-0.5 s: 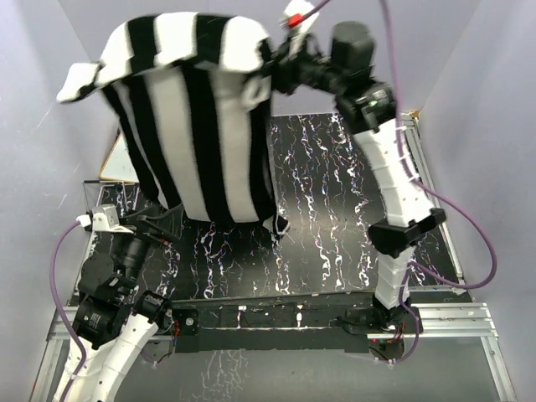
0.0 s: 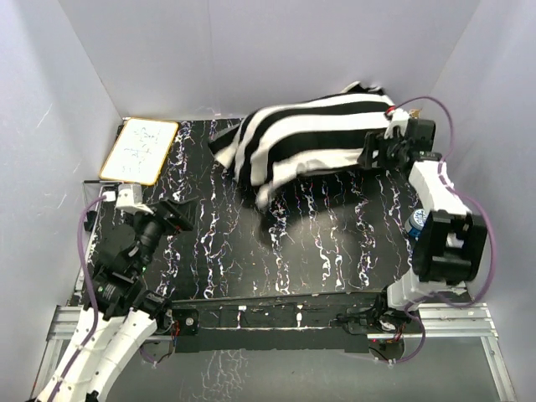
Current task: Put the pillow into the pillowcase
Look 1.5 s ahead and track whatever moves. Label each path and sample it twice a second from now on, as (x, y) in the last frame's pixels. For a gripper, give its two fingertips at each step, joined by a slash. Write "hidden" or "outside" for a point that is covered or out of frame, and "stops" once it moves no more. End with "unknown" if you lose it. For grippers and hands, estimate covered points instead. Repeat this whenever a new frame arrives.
black-and-white striped pillow in pillowcase: (304, 137) (313, 136) (322, 135) (326, 134)
robot's left gripper: (171, 200)/(198, 197) (196, 145)/(225, 145) (198, 113)/(225, 123) (196, 120)/(222, 130)
robot's right gripper: (359, 158)/(380, 156) (360, 121)/(389, 100) (384, 59)/(424, 45) (388, 60)/(428, 53)

